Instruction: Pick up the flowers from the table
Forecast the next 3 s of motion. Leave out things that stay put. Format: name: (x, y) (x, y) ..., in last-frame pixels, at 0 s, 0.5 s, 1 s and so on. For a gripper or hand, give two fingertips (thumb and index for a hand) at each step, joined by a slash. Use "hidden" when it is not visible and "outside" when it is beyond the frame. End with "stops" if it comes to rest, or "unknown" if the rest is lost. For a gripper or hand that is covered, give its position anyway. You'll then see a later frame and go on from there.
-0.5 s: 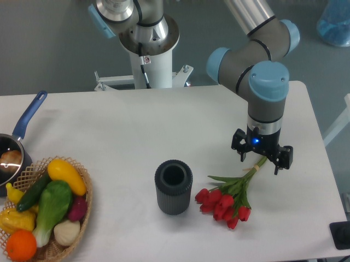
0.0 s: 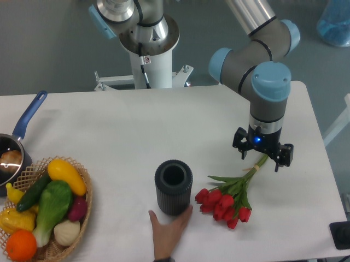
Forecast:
bunch of red tulips: (234, 191) (234, 191) (234, 191) (233, 190) (237, 187) (248, 179) (259, 171)
dark ribbed cylindrical vase: (174, 187) (152, 184) (137, 182) stops
human hand: (150, 211)/(191, 206) (136, 210)/(174, 201) (126, 209)/(162, 197) outside outside outside outside
gripper: (278, 168)/(247, 157) (264, 169)/(235, 158) (249, 191)/(223, 177) (245, 197)/(220, 182) (236, 193)/(229, 189) (244, 186)/(240, 184) (266, 172)/(262, 170)

